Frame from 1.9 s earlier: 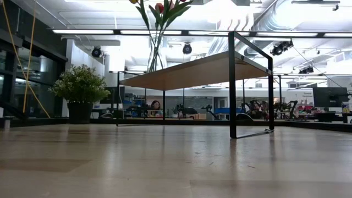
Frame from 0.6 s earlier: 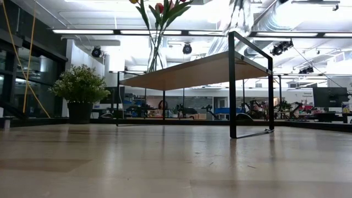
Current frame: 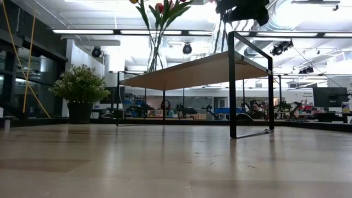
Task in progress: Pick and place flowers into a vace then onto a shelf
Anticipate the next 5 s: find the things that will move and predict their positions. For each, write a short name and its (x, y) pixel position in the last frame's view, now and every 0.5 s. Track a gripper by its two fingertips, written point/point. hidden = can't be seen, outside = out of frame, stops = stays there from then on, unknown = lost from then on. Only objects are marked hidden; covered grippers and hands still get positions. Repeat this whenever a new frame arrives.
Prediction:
clear glass vase with flowers: (223, 23) (220, 27) stops
right gripper: (216, 10)/(222, 19) (212, 18)/(219, 25) (211, 17)/(219, 27) (211, 17)/(220, 28) (213, 19)/(223, 32) (223, 18)/(230, 33) (243, 4)/(242, 17) (264, 0)/(256, 0) outside (319, 0)/(305, 0) (330, 0)/(315, 0)

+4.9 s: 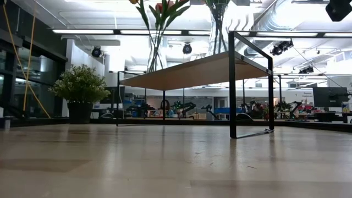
left gripper: outside (56, 0)/(58, 6) (58, 0)/(60, 28) (69, 17)/(66, 44) (79, 35)/(73, 60) (97, 37)/(91, 62) (96, 26)/(95, 49) (88, 26)/(89, 48) (85, 27)/(86, 49) (83, 28)/(84, 50) (83, 29)/(84, 50)
right gripper: (330, 0)/(316, 0) (329, 0)/(313, 0) (326, 0)/(311, 0) (325, 0)/(310, 0) (324, 0)/(309, 0) (323, 0)/(309, 0) (323, 0)/(309, 0) (321, 0)/(306, 1) (316, 0)/(300, 7) (310, 0)/(294, 15) (298, 19)/(283, 41)

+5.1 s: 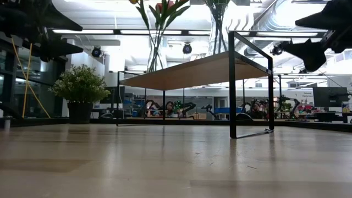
left gripper: (83, 29)/(84, 50) (83, 30)/(84, 51) (83, 37)/(82, 54) (86, 50)/(88, 66) (82, 44)/(90, 62) stops
right gripper: (295, 23)/(281, 47) (284, 35)/(274, 56) (282, 34)/(271, 54) (286, 29)/(271, 51) (291, 25)/(273, 48) (294, 23)/(274, 45) stops

